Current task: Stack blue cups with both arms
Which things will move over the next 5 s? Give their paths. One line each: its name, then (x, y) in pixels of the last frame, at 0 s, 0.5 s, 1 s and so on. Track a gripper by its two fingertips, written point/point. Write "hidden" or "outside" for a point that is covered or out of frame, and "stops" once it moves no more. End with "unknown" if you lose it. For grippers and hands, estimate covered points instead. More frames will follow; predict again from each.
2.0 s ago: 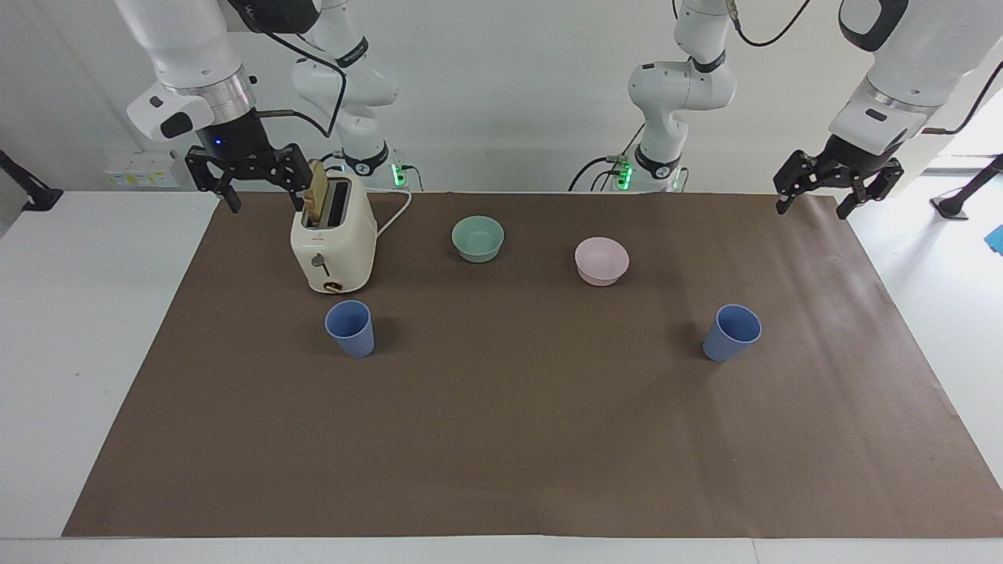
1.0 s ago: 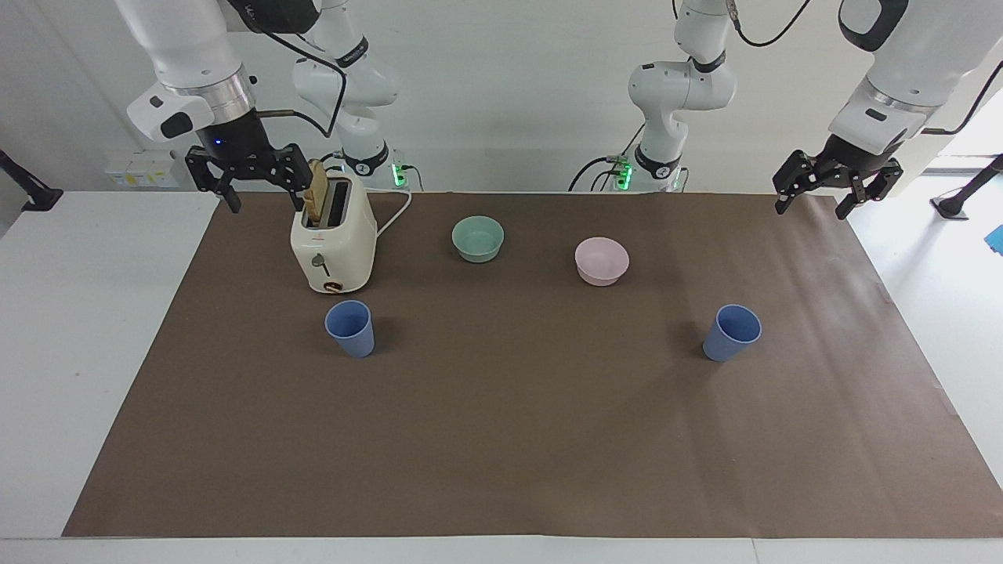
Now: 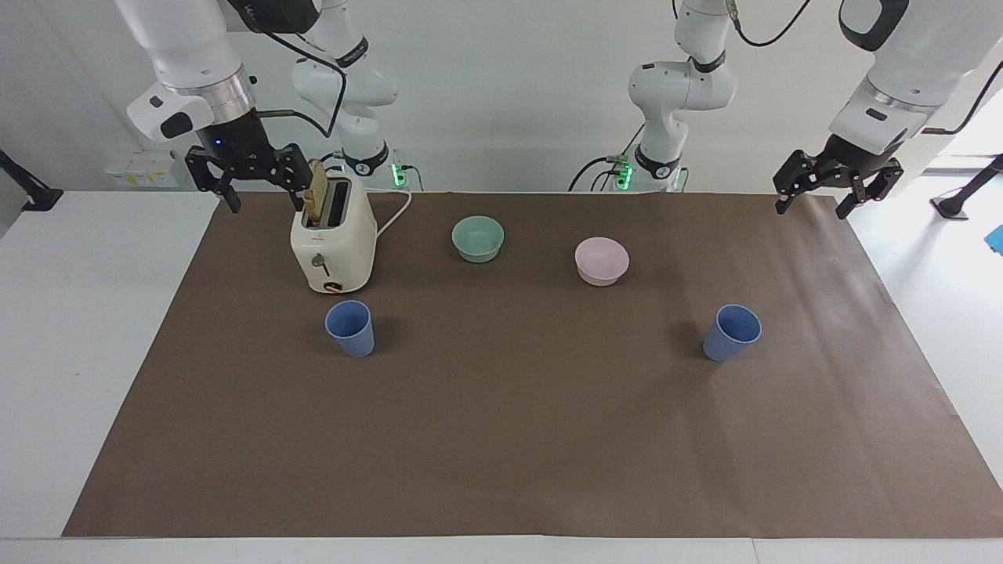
robot's left gripper: (783, 210)/(840, 214) (783, 210)/(839, 214) (785, 210)/(840, 214) (784, 210)/(840, 214) (784, 210)/(840, 214) (784, 210)/(840, 215) (785, 212)/(841, 216) (781, 229)/(836, 233) (771, 267)/(824, 270) (763, 298)/(813, 300) (747, 321)/(790, 323)

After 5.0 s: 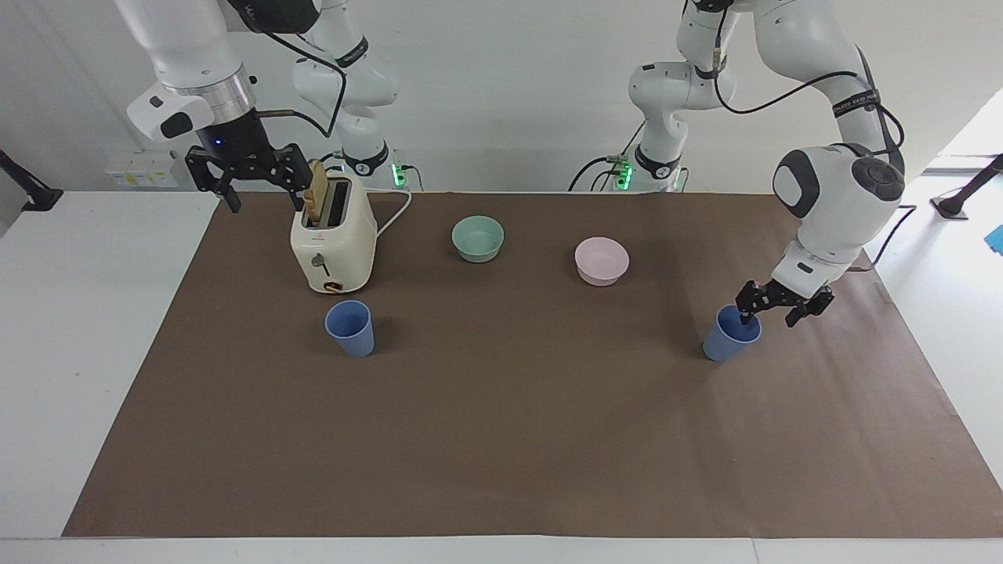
blue cup: (732, 332) (731, 332) (726, 328) (687, 322) (602, 318) (558, 311) (549, 308) stops
robot's left gripper: (746, 322)/(789, 324) (739, 327)/(768, 328) (746, 329)/(748, 329) (710, 320)/(712, 320) (618, 317)/(621, 317) (574, 310)/(576, 310) (562, 306)/(570, 306) (556, 298)/(597, 296) (650, 258)/(697, 258) (746, 218)/(799, 222) (768, 205)/(819, 208)
robot's right gripper: (239, 209)/(298, 208) (239, 209)/(298, 208) (239, 209)/(298, 208) (239, 209)/(298, 208) (239, 209)/(298, 208) (240, 210)/(299, 209) (256, 230)/(312, 228) (288, 283)/(339, 280) (301, 312)/(348, 309) (301, 318)/(347, 315) (321, 320)/(337, 319)

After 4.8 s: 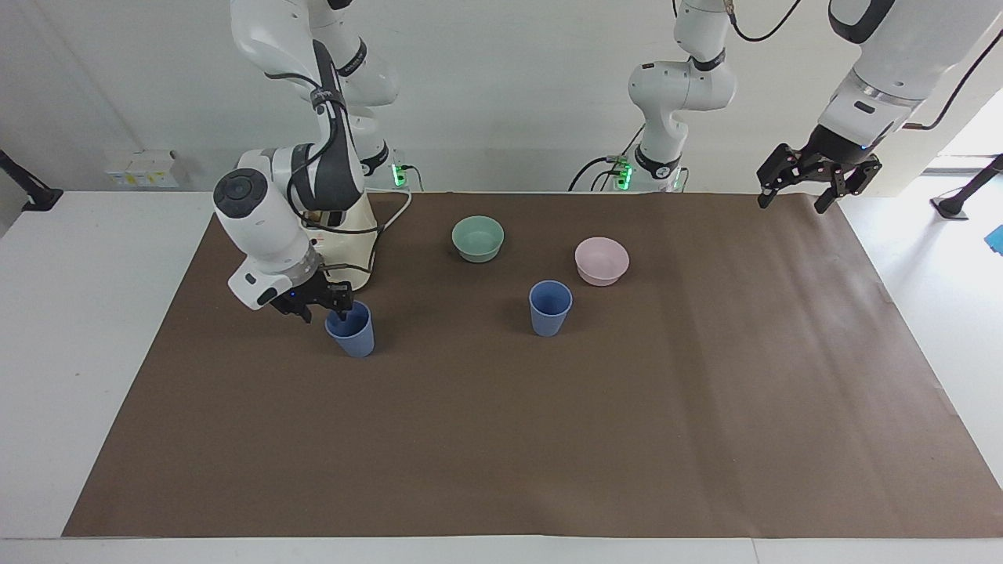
blue cup: (351, 327) (354, 326) (380, 318) (451, 289) (521, 258) (550, 254) (553, 269) (551, 279) (551, 292) (550, 301) (550, 302)
robot's right gripper: (309, 319)/(343, 317) (329, 320)/(334, 320) (339, 314)/(342, 314) (429, 277)/(431, 278) (505, 241)/(507, 241) (525, 237)/(528, 237) (532, 260)/(534, 260) (530, 268)/(532, 269) (530, 283)/(533, 283) (527, 287)/(543, 288) (493, 263)/(540, 268)

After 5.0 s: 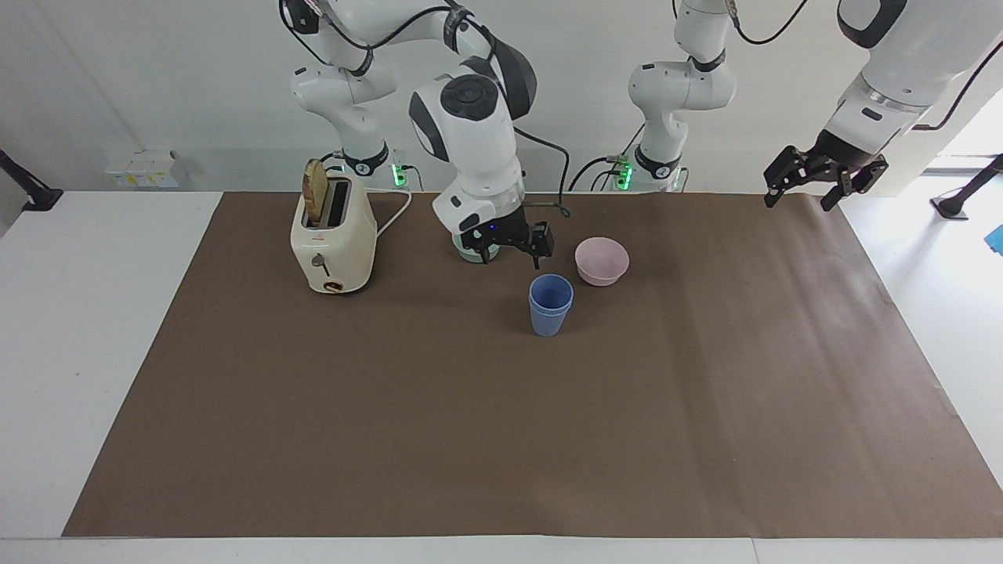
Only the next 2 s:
robot's right gripper: (487, 261)/(534, 266) (380, 245)/(432, 249) (291, 211)/(350, 212) (259, 208)/(316, 211) (241, 205)/(297, 210)

